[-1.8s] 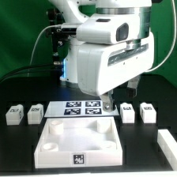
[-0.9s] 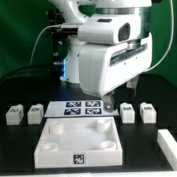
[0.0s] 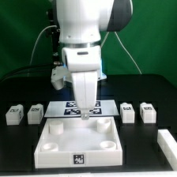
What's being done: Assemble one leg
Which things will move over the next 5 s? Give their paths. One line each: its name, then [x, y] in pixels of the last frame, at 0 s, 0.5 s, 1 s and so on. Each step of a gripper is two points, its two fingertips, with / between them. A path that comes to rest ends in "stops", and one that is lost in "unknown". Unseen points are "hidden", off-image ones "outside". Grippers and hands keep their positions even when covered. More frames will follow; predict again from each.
white square tabletop: [79, 142] [79, 142] [81, 143] [82, 143] [95, 147] [112, 151] [125, 154] stops
gripper: [85, 119]/[86, 104] [80, 129]/[81, 114] [79, 127]/[79, 121] [79, 126]/[79, 123] [91, 129]/[91, 126] [106, 134]/[105, 130] [118, 137]/[117, 133] [118, 140]/[116, 130] [118, 144]/[115, 127] [117, 144]/[115, 126] [127, 132]/[135, 117]

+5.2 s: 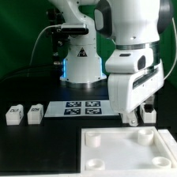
white table leg with tags: [148, 113] [148, 113] [148, 113] [148, 113] [148, 113] [148, 113] [148, 113] [150, 112] [150, 106] [149, 95] [149, 91]
gripper: [134, 125]/[149, 111] [134, 121]/[166, 110] [138, 115]/[173, 109] [137, 109]/[172, 107] [137, 109]/[171, 107] [137, 112]/[171, 110] [137, 116]/[170, 114] [142, 115]/[161, 114] [144, 107]/[158, 106] [142, 93]/[158, 92] [141, 85]/[159, 83]

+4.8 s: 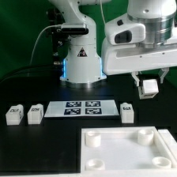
white table leg with tags: [148, 89] [150, 95] [151, 100] [152, 105] [155, 118] [159, 131] [164, 136] [164, 138] [164, 140] stops
gripper: [141, 85]/[159, 83] [141, 85]/[160, 83] [140, 85]/[161, 83] [140, 85]/[162, 83] [143, 99]/[165, 97] [146, 112]/[169, 109] [151, 118]/[174, 115] [148, 122]/[175, 118] [146, 126]/[175, 121] stops

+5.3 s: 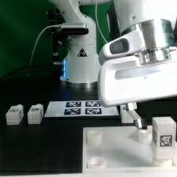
gripper: [145, 125]/[175, 120] [145, 129]/[175, 122] [143, 132]/[175, 126] [146, 136]/[175, 132] [152, 134]/[172, 137] [154, 133]/[168, 142] [159, 132]/[167, 145] [156, 130]/[171, 146] [145, 133]/[175, 141] [148, 135]/[175, 138] [154, 134]/[170, 142]

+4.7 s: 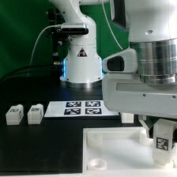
gripper: [152, 135]/[175, 139] [156, 134]/[167, 145] [154, 131]/[171, 143] [151, 128]/[175, 140] [144, 135]/[175, 135] [149, 137]/[173, 137] [156, 135]/[170, 143] [157, 132]/[171, 147] [150, 130]/[175, 142] [146, 136]/[175, 138] [148, 138]/[175, 137]

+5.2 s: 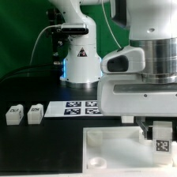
gripper: [151, 137]/[173, 137] [153, 132]/[167, 142] [155, 130]/[172, 147] [152, 129]/[175, 144] [151, 130]/[175, 141] [152, 133]/[175, 140] [153, 134]/[174, 139] [158, 131]/[170, 145] [157, 129]/[171, 149] [151, 131]/[175, 145] [146, 137]/[175, 138]

